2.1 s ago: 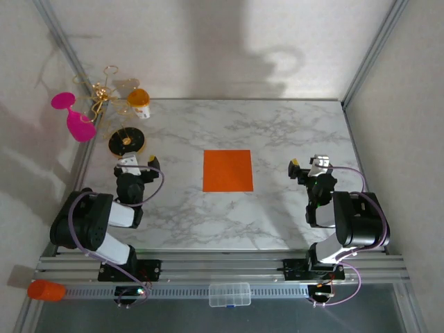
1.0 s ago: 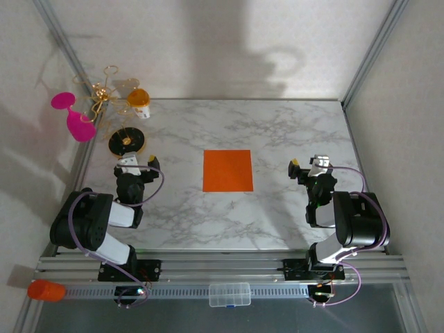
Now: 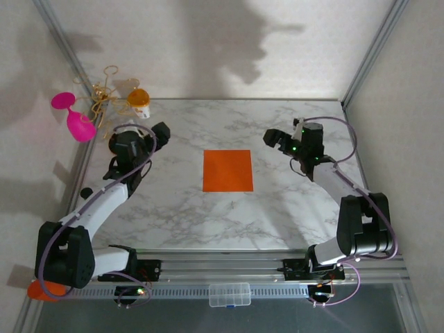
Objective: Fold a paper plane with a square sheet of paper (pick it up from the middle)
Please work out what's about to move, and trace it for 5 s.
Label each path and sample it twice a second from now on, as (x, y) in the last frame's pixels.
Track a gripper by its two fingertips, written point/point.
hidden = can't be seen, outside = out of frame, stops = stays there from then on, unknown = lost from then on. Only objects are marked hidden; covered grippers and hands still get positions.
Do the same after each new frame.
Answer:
orange sheet of paper: (228, 171) (228, 171) (225, 174) (215, 189) (214, 191) (214, 191) (214, 191) (214, 191) (214, 190) (216, 188) (219, 186)
robot's left gripper: (144, 137)/(163, 126) (189, 156)/(205, 146) (187, 159)/(204, 148) (183, 162)/(200, 150) (193, 173)/(214, 165) (205, 188)/(229, 185) (205, 188)/(228, 186) (204, 188)/(226, 186) (205, 187)/(225, 185) (211, 186)/(221, 184) (222, 171)/(229, 168)
robot's right gripper: (266, 135)/(283, 143) (236, 153)/(250, 161) (221, 159)/(237, 163) (209, 177)/(225, 183) (240, 154)/(260, 163) (254, 160)/(275, 168) (252, 161)/(273, 168) (252, 161)/(273, 168) (252, 161)/(273, 168) (253, 160)/(274, 168) (252, 155)/(269, 163)

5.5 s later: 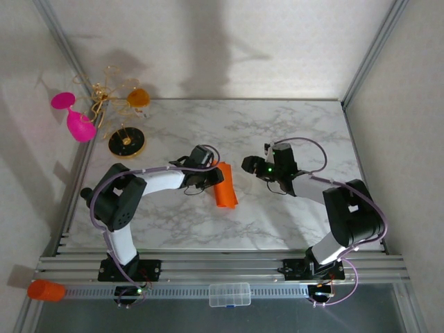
robot's left gripper: (215, 181)/(221, 179) (212, 182)/(217, 180) (212, 182)/(217, 180) (204, 185)/(215, 181) (206, 187)/(214, 184) stops
robot's right gripper: (242, 164)/(252, 169) (232, 175)/(235, 176) (226, 180)/(228, 180) (226, 179)/(228, 180) (224, 178)/(229, 180) (234, 167)/(241, 172) (235, 168)/(242, 173) (234, 168)/(242, 173) (233, 171)/(240, 175) (226, 175)/(230, 177) (223, 177)/(225, 178)

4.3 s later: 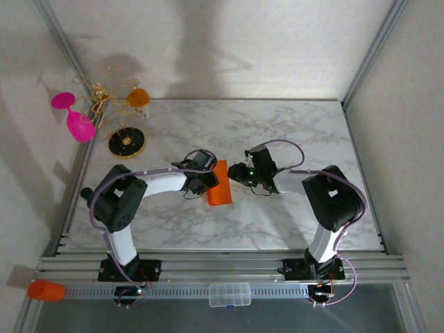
robot's left gripper: (205, 188)/(214, 184) (205, 188)/(214, 184) (205, 189)/(214, 184) (206, 186)/(215, 181) (206, 168)/(215, 163) (217, 166)/(223, 162) (215, 174)/(220, 172) (211, 177)/(214, 175) (204, 177)/(208, 175) (205, 173)/(209, 172) (208, 184)/(211, 183)
robot's right gripper: (228, 174)/(234, 177) (223, 175)/(225, 176) stops

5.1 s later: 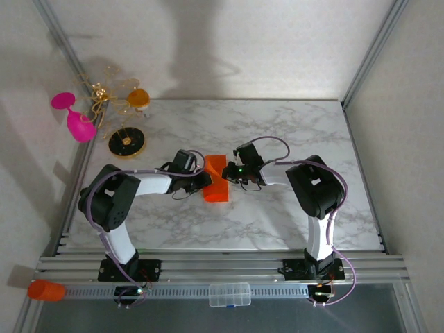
robot's left gripper: (207, 184)/(210, 183) (204, 181)/(207, 179) (207, 189)/(210, 187) (204, 190)/(208, 187) (205, 196)/(208, 194) (208, 193)/(211, 191) (201, 200)/(204, 198) (208, 171)/(210, 169) (210, 173)/(212, 172) (200, 170)/(202, 168) (209, 164)/(212, 163)

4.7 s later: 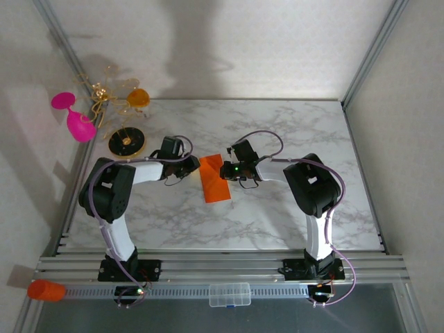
robot's left gripper: (197, 167)/(199, 166) (209, 166)/(212, 165) (205, 162)/(207, 161) (197, 157)/(200, 156) (203, 160)/(206, 159) (204, 168)/(206, 167) stops
robot's right gripper: (223, 178)/(223, 178) (223, 178)/(223, 178) (224, 178)/(224, 178) (224, 176)/(224, 176) (224, 174)/(224, 174) (225, 174)/(226, 174) (221, 184)/(221, 184) (208, 181)/(208, 181) (206, 180)/(207, 180) (210, 186)/(211, 186) (212, 197)/(213, 197)

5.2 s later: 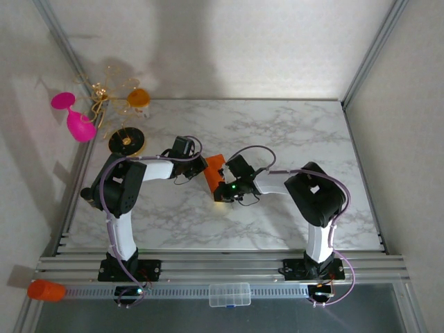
orange sheet of paper: (219, 178) (218, 178) (215, 171) (211, 164) (210, 160) (221, 175) (225, 182) (226, 183) (226, 183) (226, 181) (224, 186)
robot's left gripper: (205, 168)/(206, 167) (206, 167)/(208, 165) (206, 170)/(209, 168) (204, 161)/(207, 160) (195, 151)/(198, 150) (210, 171)/(212, 170) (210, 172)/(213, 171) (206, 165)/(209, 163) (193, 155)/(199, 152) (185, 166)/(194, 158) (194, 171)/(204, 163)
robot's right gripper: (214, 201)/(215, 201) (211, 191)/(211, 191) (211, 191)/(211, 191) (212, 192)/(212, 192) (214, 194)/(214, 194) (215, 186)/(216, 186) (217, 189)/(218, 189) (217, 189)/(218, 189) (217, 182)/(219, 183) (219, 167)/(225, 167) (224, 170)/(229, 173)

